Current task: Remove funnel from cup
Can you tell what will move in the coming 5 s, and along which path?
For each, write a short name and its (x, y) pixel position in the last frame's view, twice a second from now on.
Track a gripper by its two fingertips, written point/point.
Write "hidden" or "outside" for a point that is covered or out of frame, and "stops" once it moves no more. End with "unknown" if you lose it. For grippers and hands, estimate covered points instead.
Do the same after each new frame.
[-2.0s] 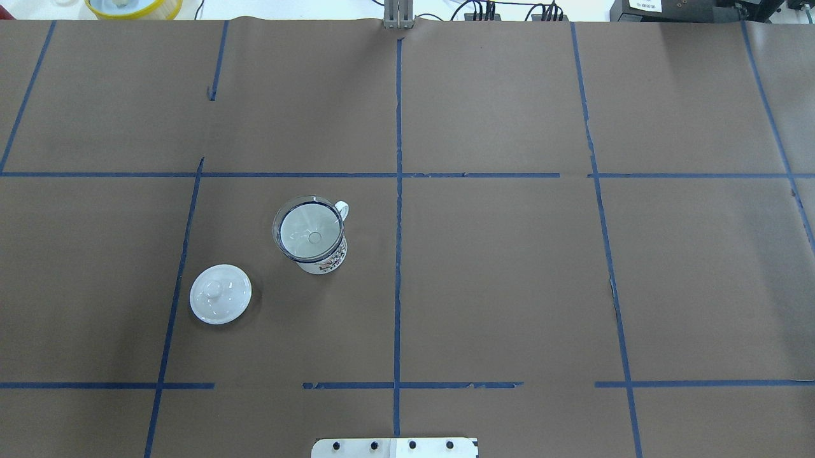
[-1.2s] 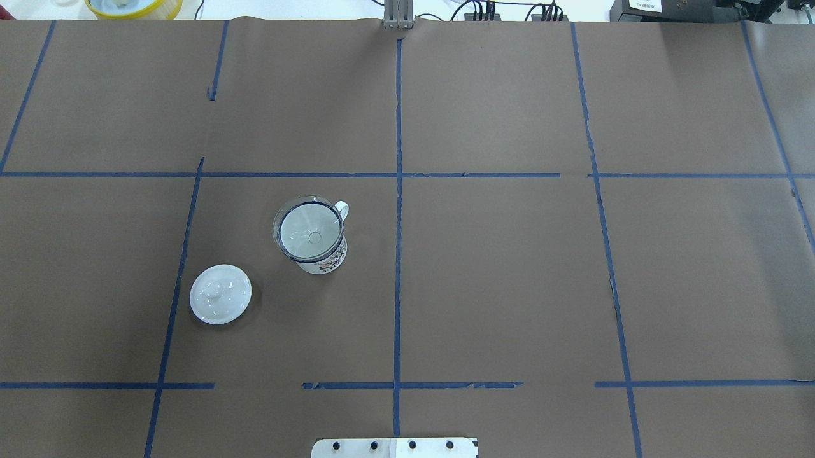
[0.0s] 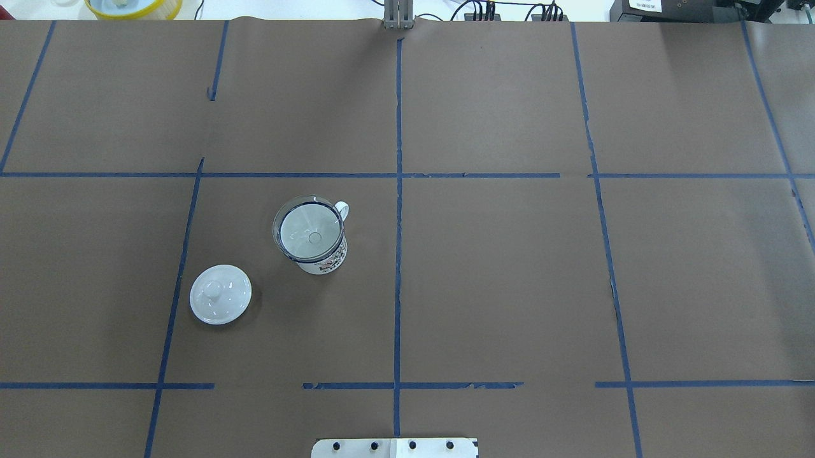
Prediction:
clear glass funnel: (308, 230) (308, 230) (308, 230) (308, 230) (308, 230) (308, 229) (300, 217) (285, 140) (277, 68) (250, 56) (237, 79)
robot's left gripper: outside (135, 87)/(188, 84) (273, 173)/(327, 160) (309, 212)/(361, 201) (316, 219)/(362, 210) (335, 218)/(342, 217) (333, 210)/(335, 209) (320, 119)/(322, 118) (294, 27)/(296, 25) (250, 23)/(250, 21) (242, 57)/(242, 55)

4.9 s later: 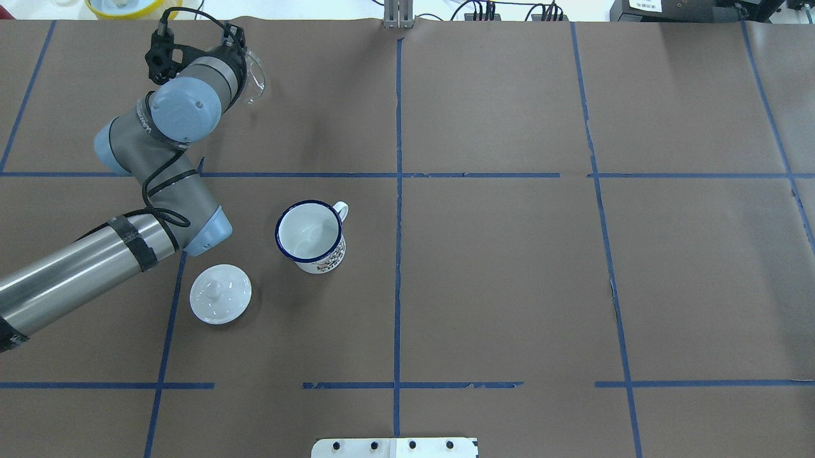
robot's left gripper: (240, 52)/(241, 50) (243, 72)/(245, 61) (246, 78)/(262, 41) (195, 137)/(237, 114) (174, 198)/(227, 194) (204, 264)/(254, 267) (195, 276)/(243, 281) (194, 278)/(241, 282) (194, 278)/(239, 282) (204, 281)/(228, 283) (202, 285)/(220, 286)

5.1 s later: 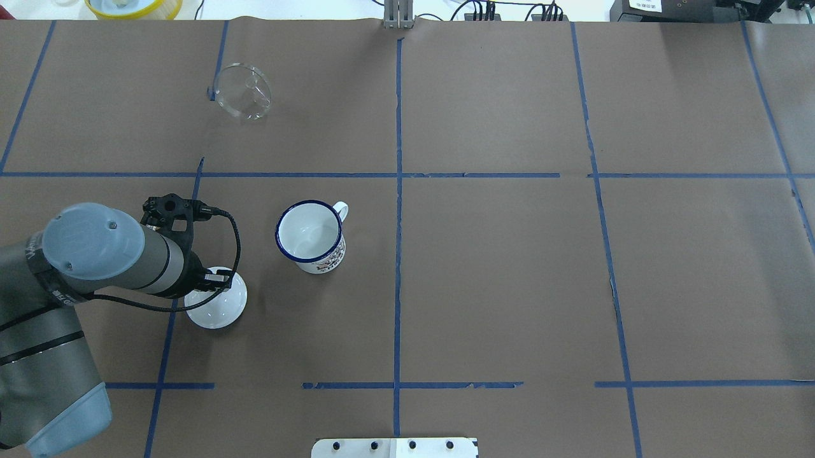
white lid with knob: (215, 298) (229, 305) (238, 305) (238, 305) (238, 305) (238, 305) (238, 305) (238, 305) (239, 305) (246, 291) (263, 255)
robot's left gripper: (202, 285)/(220, 286) (215, 282)/(218, 283) (231, 273)/(237, 273) (205, 271)/(251, 272) (194, 287)/(245, 287) (202, 296)/(250, 295) (206, 302)/(253, 301) (208, 302)/(252, 301) (220, 301)/(249, 300) (225, 296)/(244, 295) (214, 241)/(235, 239)

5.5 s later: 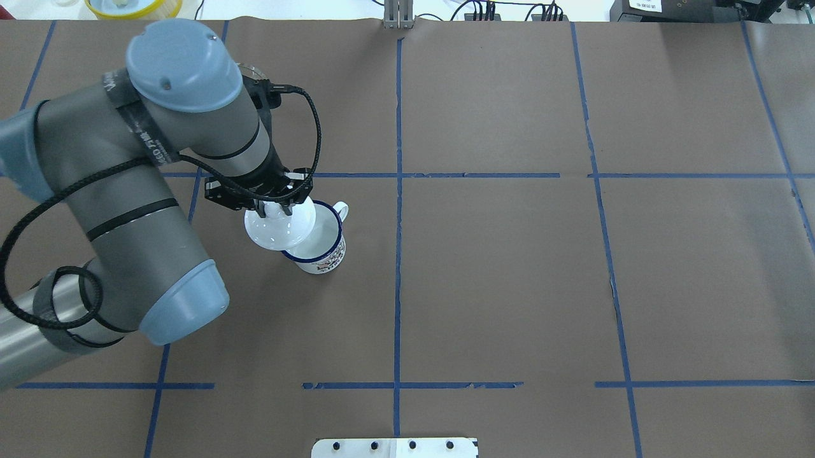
white lid with knob: (280, 219) (297, 217) (304, 224) (307, 231) stops
robot's left gripper: (264, 212)/(286, 210) (285, 207)/(306, 205) (291, 217)/(312, 215) (293, 224)/(314, 222) (292, 224)/(313, 223) (295, 226)/(316, 223) (281, 221)/(330, 213) (188, 146)/(246, 145) outside outside outside

